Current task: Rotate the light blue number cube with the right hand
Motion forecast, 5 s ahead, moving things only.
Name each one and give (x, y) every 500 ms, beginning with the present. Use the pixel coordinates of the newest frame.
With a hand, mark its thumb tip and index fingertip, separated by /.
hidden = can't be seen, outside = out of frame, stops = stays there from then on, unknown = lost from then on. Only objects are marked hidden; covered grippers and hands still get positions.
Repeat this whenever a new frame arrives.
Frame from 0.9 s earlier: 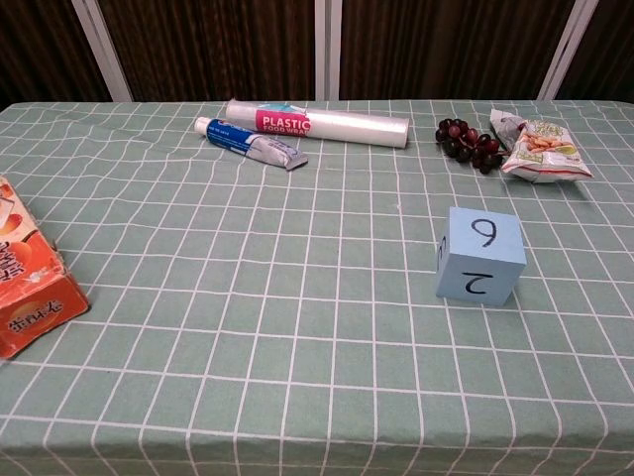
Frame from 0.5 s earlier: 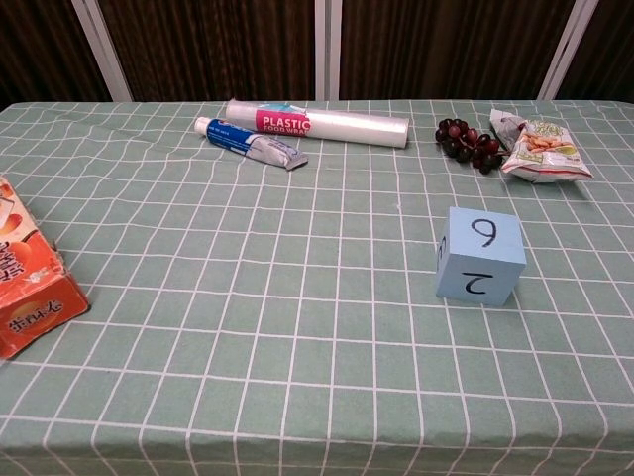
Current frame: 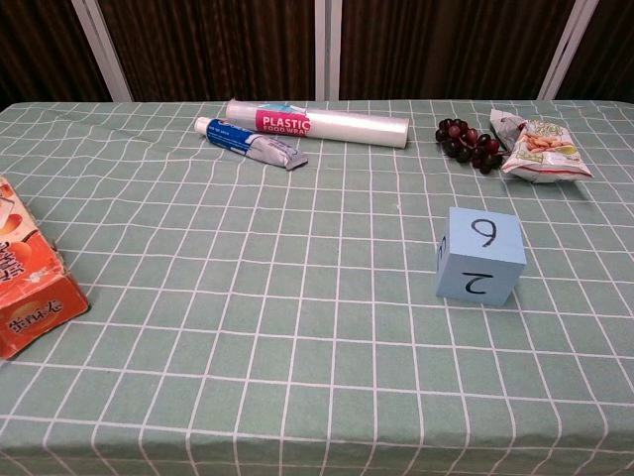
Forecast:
light blue number cube: (479, 256) (479, 256) (479, 256) (456, 253) (432, 249) (412, 246) (408, 245) (408, 245) (408, 245) (413, 236) (421, 225)
silver and black right robot hand: outside outside (632, 295)/(548, 270) (567, 288)/(488, 271) (501, 275)/(426, 266) (445, 249)/(377, 248) (420, 225)/(358, 229) (418, 227)/(351, 234) (429, 231)/(368, 244) (435, 219)/(381, 232) (434, 199)/(385, 210)

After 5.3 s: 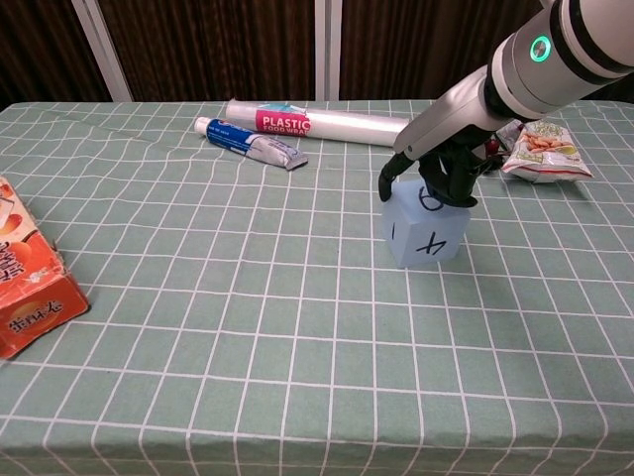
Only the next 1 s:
silver and black right robot hand: (431, 188)/(384, 200) (446, 179)/(399, 191) (469, 139)/(408, 126)

